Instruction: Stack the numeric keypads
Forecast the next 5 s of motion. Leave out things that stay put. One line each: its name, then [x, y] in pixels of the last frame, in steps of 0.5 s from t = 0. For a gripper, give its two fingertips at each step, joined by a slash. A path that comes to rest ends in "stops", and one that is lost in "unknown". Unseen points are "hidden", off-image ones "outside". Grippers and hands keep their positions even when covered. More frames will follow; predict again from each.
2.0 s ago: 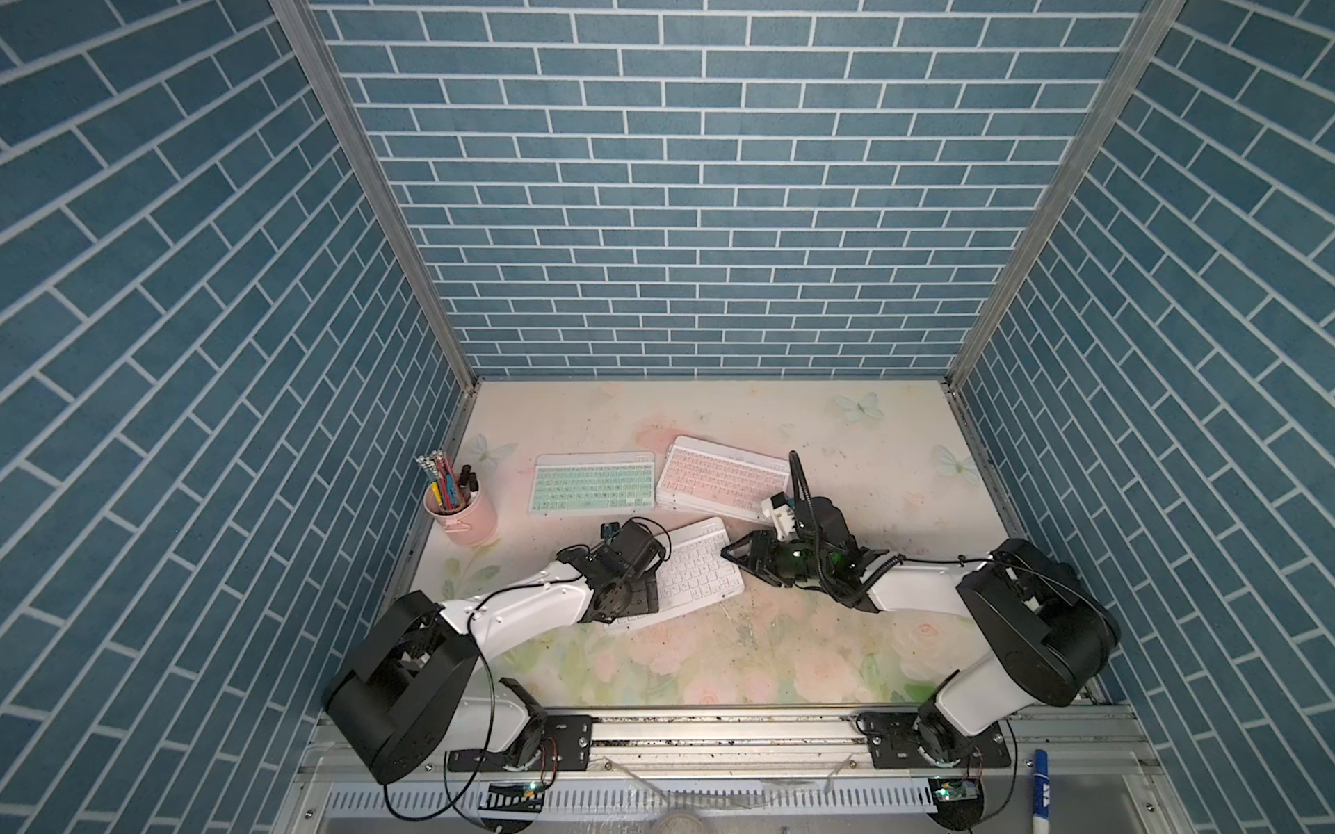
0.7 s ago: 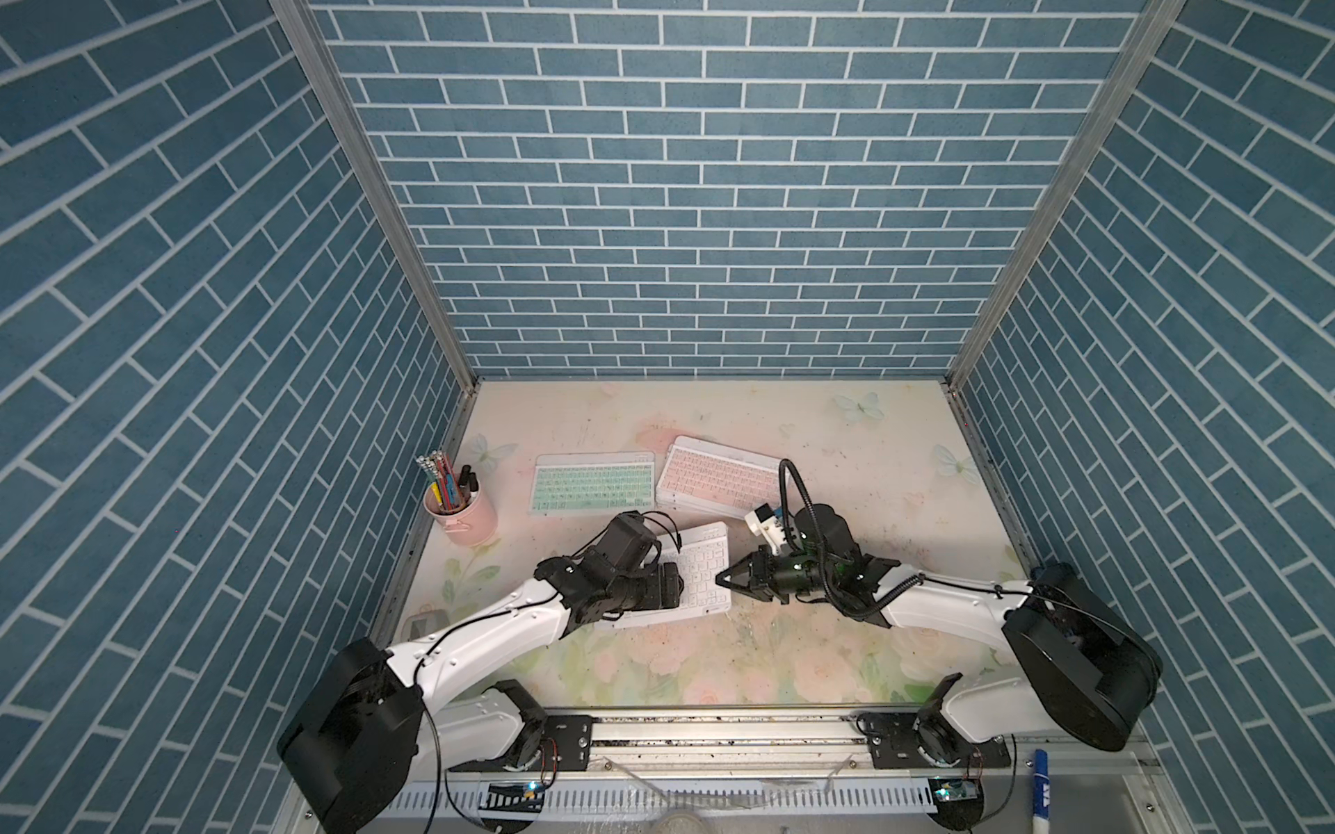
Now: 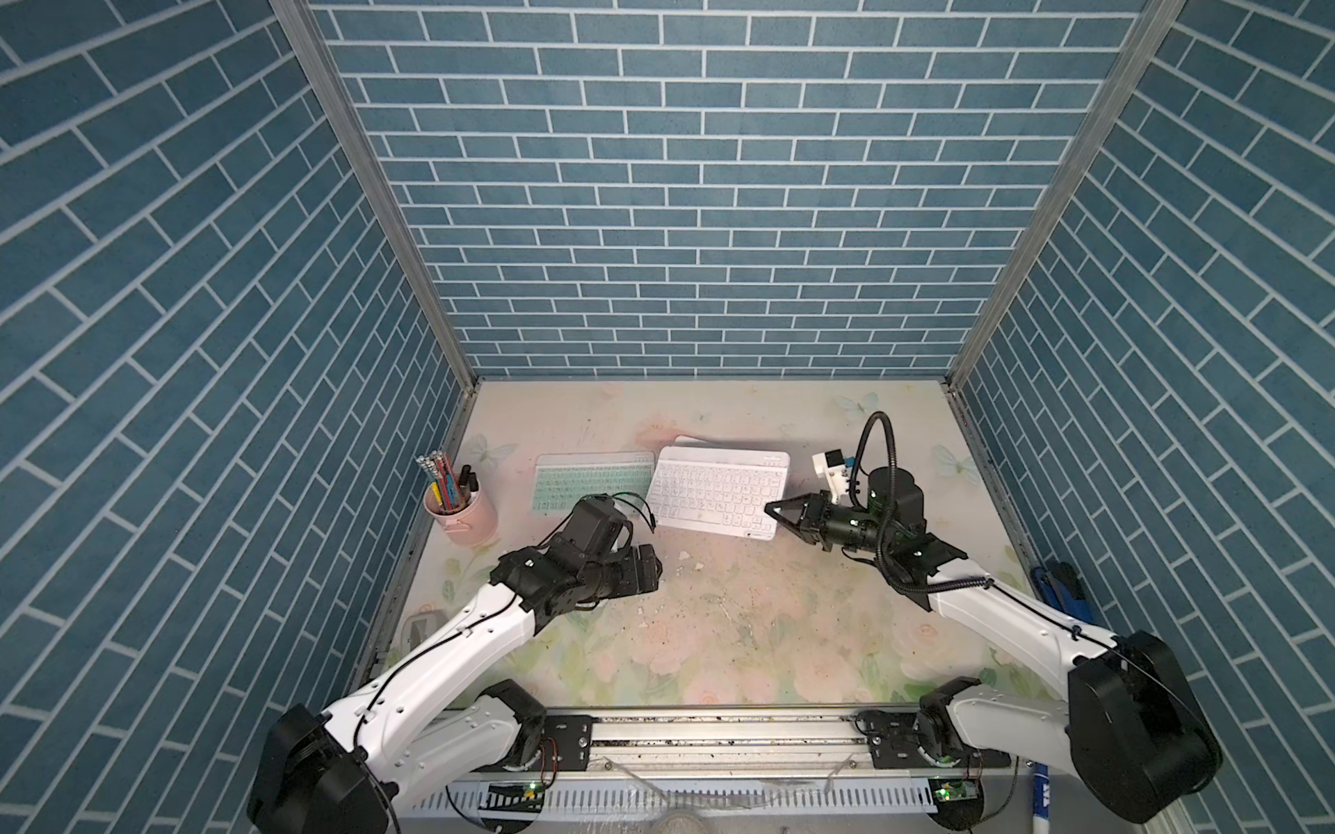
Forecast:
mint green keyboard: [594, 484] [594, 484] [594, 484] [594, 484] [594, 484] [594, 484] [594, 484] [594, 484] [594, 484] [594, 485] [593, 511]
robot's left gripper: [614, 576]/[660, 567] [607, 572]/[652, 560] [611, 572]/[655, 560] [612, 573]/[656, 561] [612, 572]/[657, 560] [612, 573]/[656, 561] [612, 573]/[656, 561] [600, 548]/[646, 536] [588, 480]/[627, 466] [591, 472]/[628, 459] [591, 501]/[628, 488]
robot's right gripper: [766, 508]/[767, 509] [775, 483]/[776, 483] [771, 478]/[771, 479] [773, 487]/[774, 488] [777, 489]/[780, 495] [778, 493]/[785, 503] [783, 491]/[793, 501] [802, 488]/[814, 497] [802, 502]/[814, 510] [793, 504]/[804, 512] [792, 500]/[802, 507]

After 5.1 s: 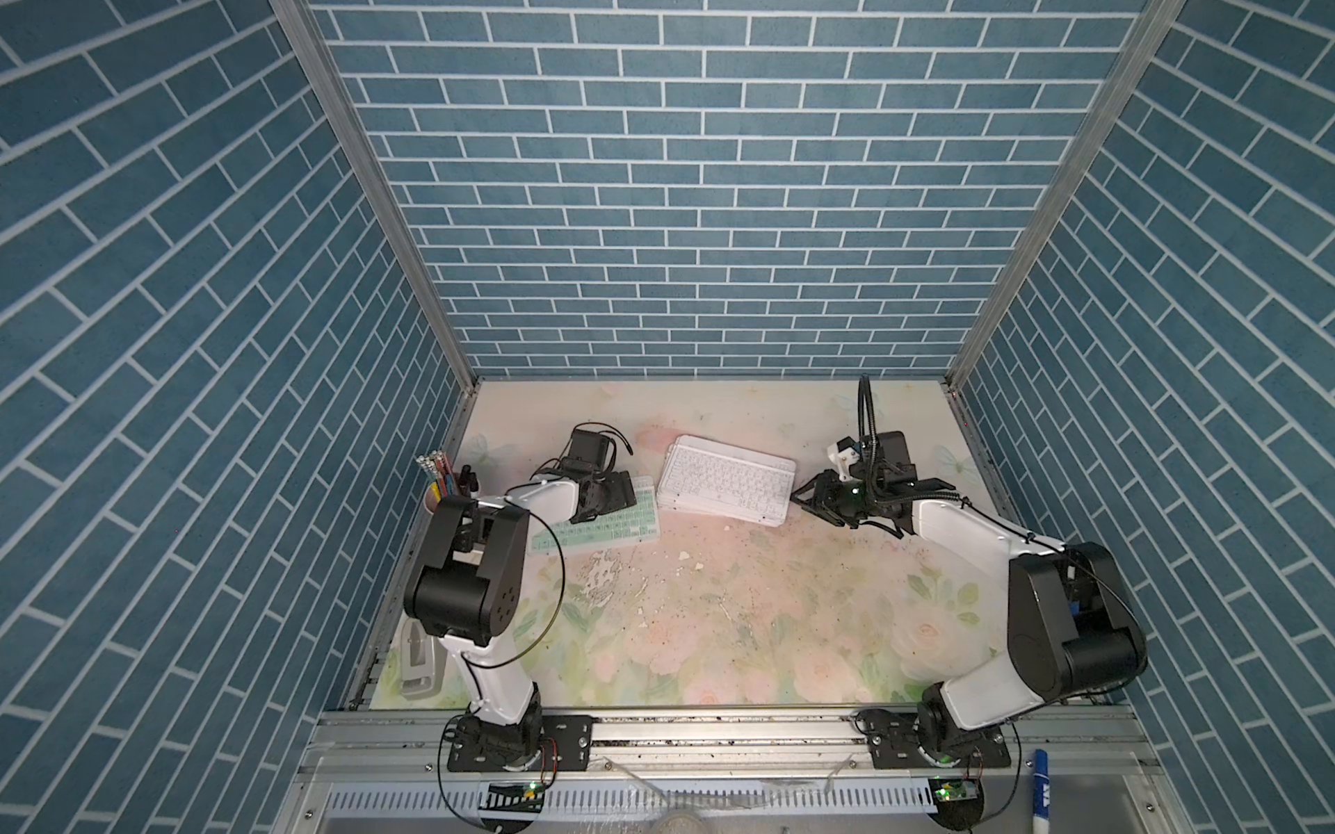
mint green keyboard: [592, 517] [617, 551] [637, 575] [646, 585] [652, 591] [653, 596] [650, 600] [649, 602] [649, 601] [657, 599] [663, 602]
robot's left gripper: [593, 508]/[630, 496] [617, 541]/[658, 533] [631, 568]/[673, 560] [641, 588]/[684, 579] [583, 657]/[630, 636] [584, 653]/[632, 634] [597, 631]/[646, 619] [587, 631]/[635, 616] [565, 641]/[612, 621] [586, 617]/[633, 603] [601, 600]/[647, 590]
robot's right gripper: [791, 497]/[802, 505] [789, 495]/[799, 502] [737, 518]/[749, 522] [711, 542]/[723, 545] [705, 534]/[718, 535] [696, 549]/[709, 550] [710, 593]/[723, 594] [710, 560]/[724, 561] [701, 548]/[714, 549] [705, 571]/[718, 573] [726, 591]/[740, 594]

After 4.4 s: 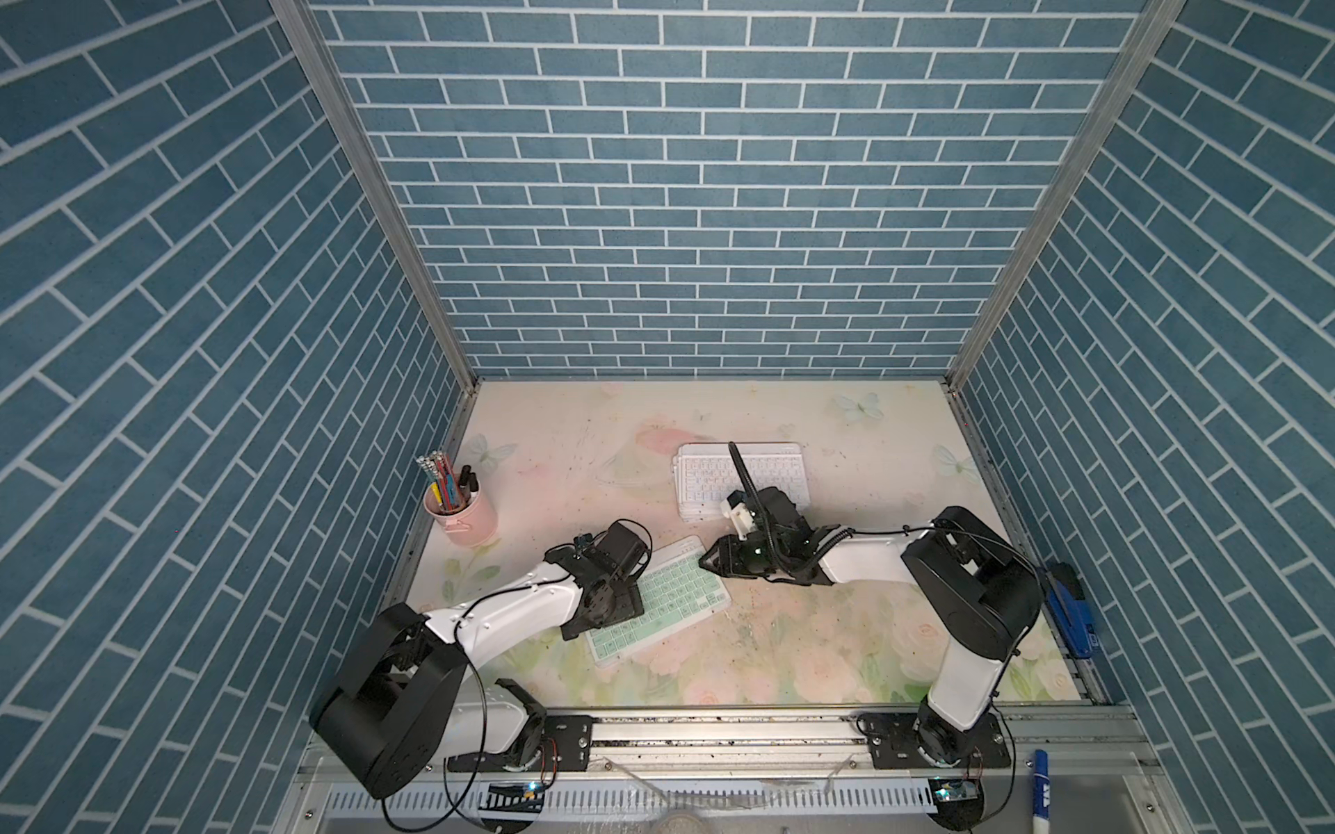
mint green keyboard: [655, 598] [661, 601] [668, 604] [660, 597] [655, 594] [643, 598] [639, 608] [634, 619] [645, 625] stops
robot's left gripper: [584, 622]/[631, 606] [599, 600]/[645, 591] [600, 606]/[647, 596] [591, 600]/[637, 592] [588, 600]/[635, 591] [597, 604]/[643, 595] [611, 602]/[656, 595] [572, 603]/[621, 589] [557, 615]/[605, 600] [585, 625]/[634, 616] [585, 626]/[634, 617]
robot's right gripper: [699, 565]/[712, 566] [723, 589]/[736, 592] [726, 593]/[740, 596] [714, 582]/[726, 588] [712, 575]/[722, 582] [706, 582]/[715, 588] [701, 596]/[709, 601] [711, 592]/[720, 598] [709, 585]/[718, 591] [743, 621]/[758, 628] [721, 638]/[738, 643]

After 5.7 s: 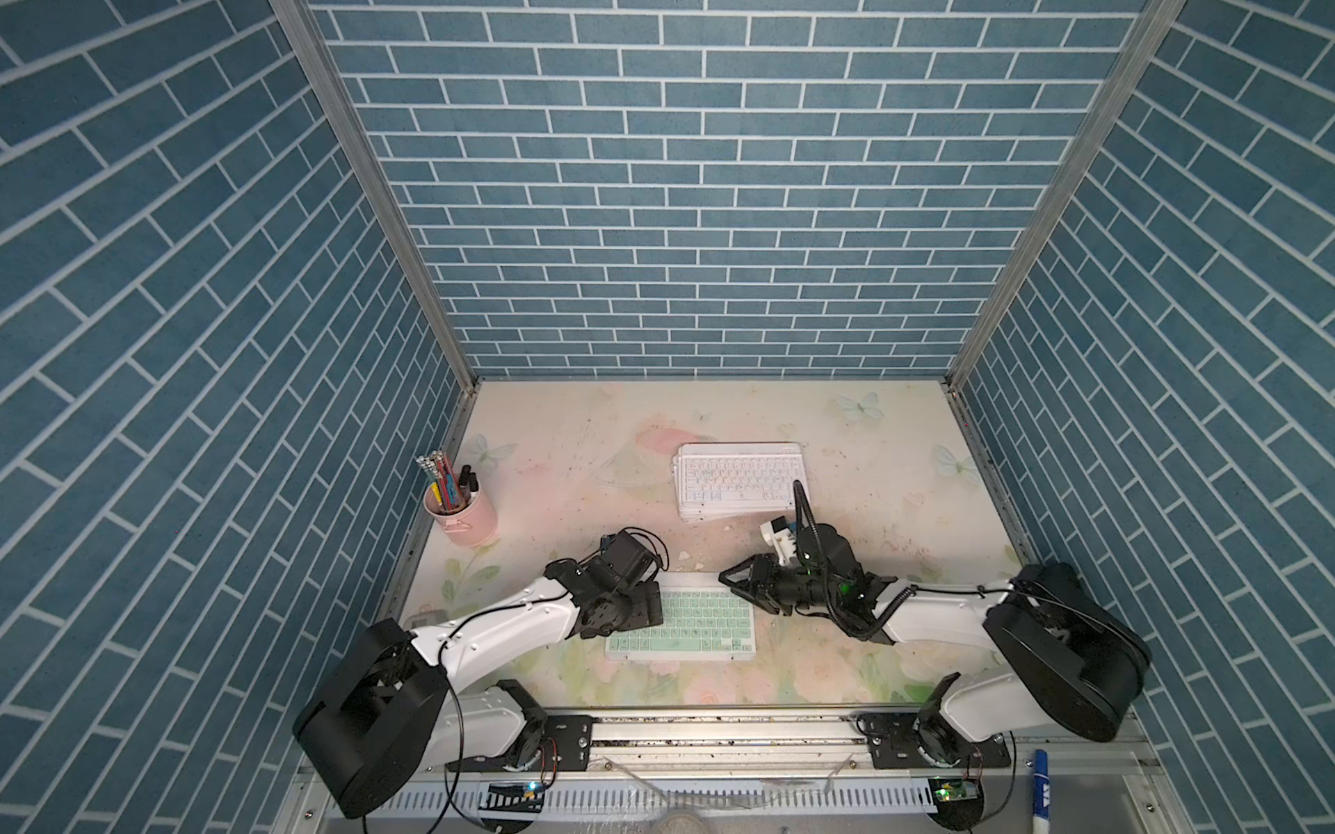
mint green keyboard: [680, 617] [682, 617] [673, 611] [663, 605] [663, 604] [673, 598] [687, 595] [690, 593] [685, 590] [676, 584] [676, 582]
robot's right gripper: [721, 577]/[732, 587] [755, 602]/[772, 610] [724, 603]/[739, 610] [725, 600]/[738, 609] [721, 604]/[738, 611] [706, 588]/[719, 597] [744, 563]/[759, 570] [743, 589]/[763, 592] [728, 582]/[747, 587] [723, 568]/[735, 579] [722, 572]/[734, 583]

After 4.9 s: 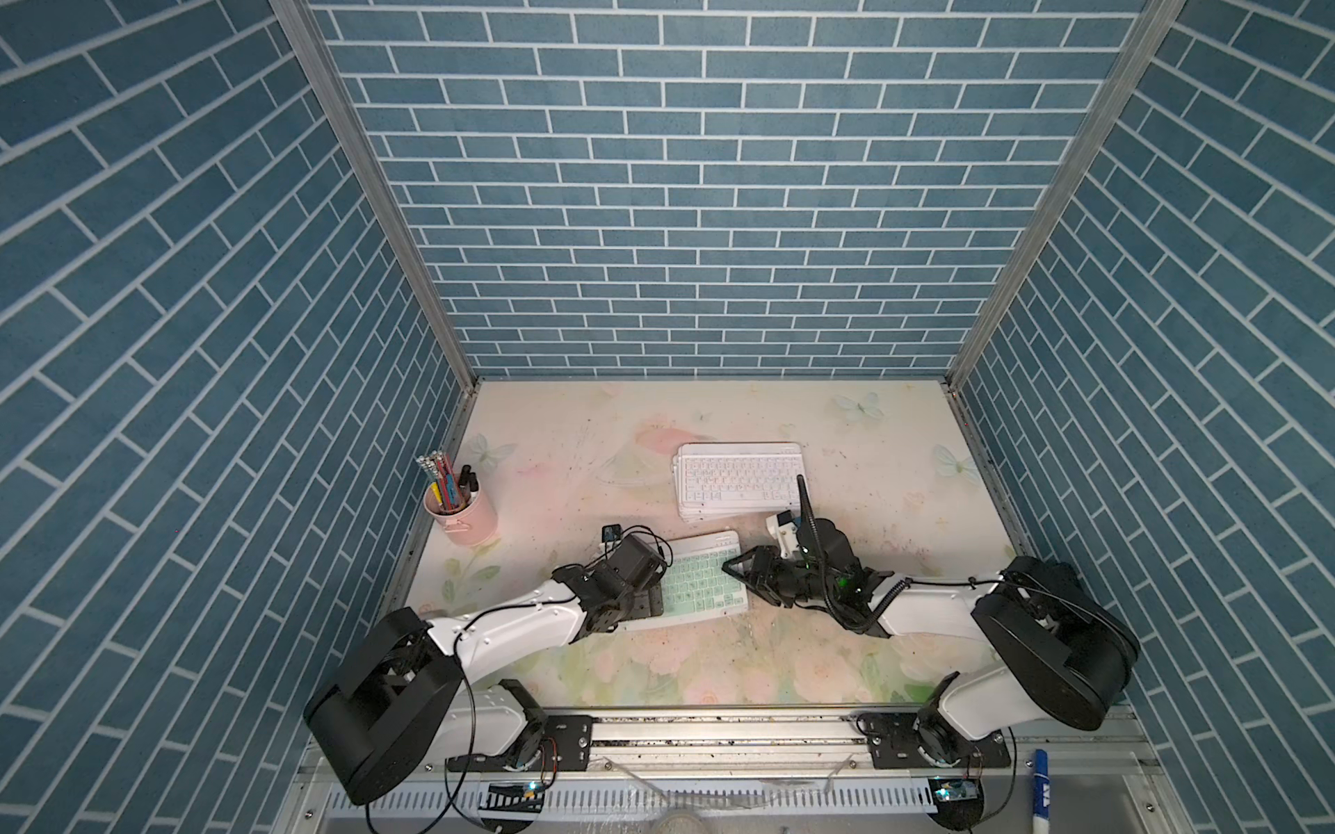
mint green keyboard: [676, 580] [682, 586] [709, 550] [736, 495] [745, 473] stops
robot's left gripper: [608, 602]/[656, 595] [624, 607]/[670, 601] [627, 597]/[674, 590] [610, 586]/[658, 576] [607, 590]/[655, 578] [610, 593]/[657, 581] [612, 592]/[659, 580] [612, 592]/[659, 580] [612, 592]/[658, 580] [596, 572]/[646, 562] [552, 499]/[607, 495]
robot's right gripper: [722, 567]/[733, 578] [713, 589]/[719, 594] [731, 571]/[732, 572] [774, 485]/[774, 486] [779, 465]/[779, 465] [777, 470]/[777, 471] [776, 467]/[779, 472] [785, 469]/[795, 479] [796, 466]/[811, 474] [817, 475]/[835, 482] [868, 484]/[918, 494]

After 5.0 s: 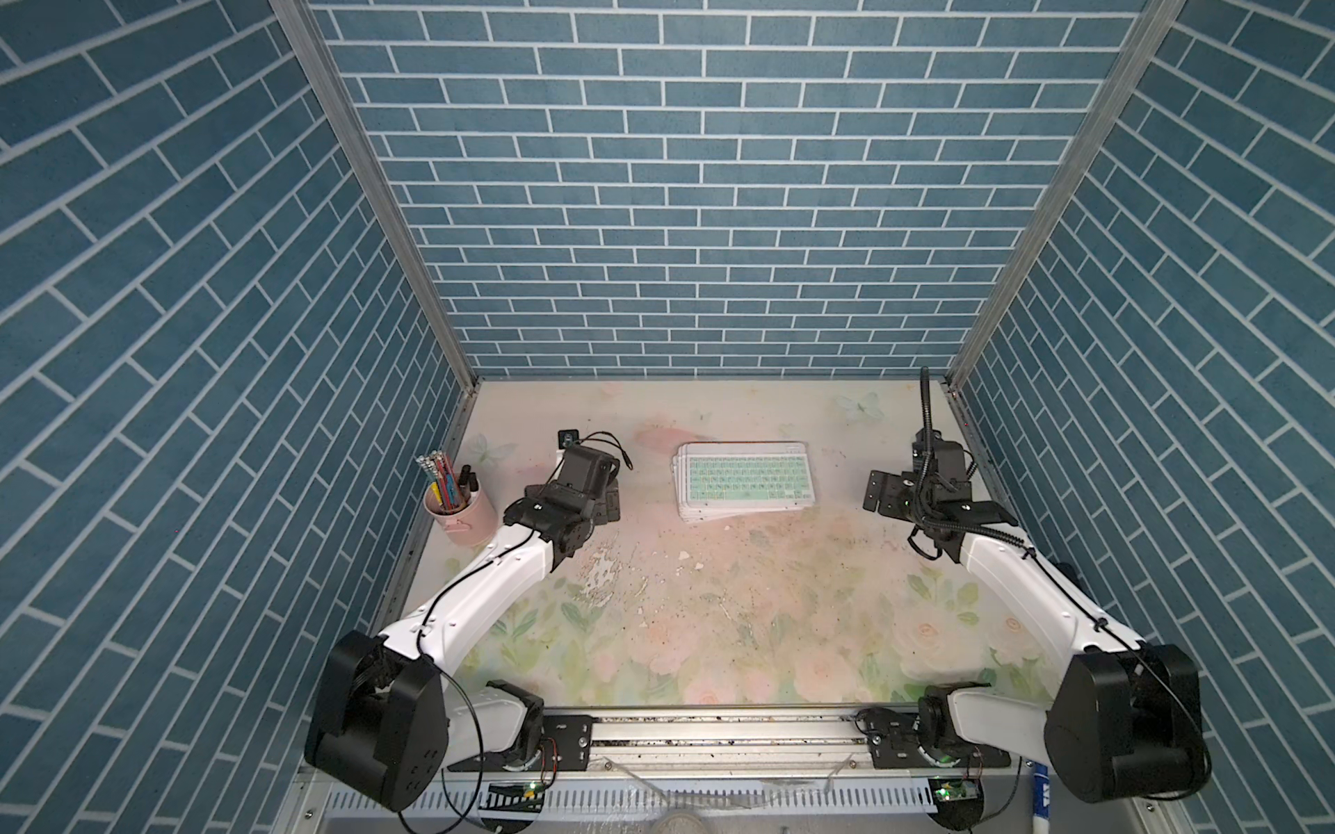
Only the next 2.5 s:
robot's left gripper: [546, 496]/[601, 491] [511, 494]/[566, 490] [506, 499]/[559, 493] [520, 486]/[571, 485] stops
robot's right gripper: [872, 486]/[923, 497] [913, 514]/[968, 530] [901, 497]/[954, 509] [896, 488]/[947, 497] stops

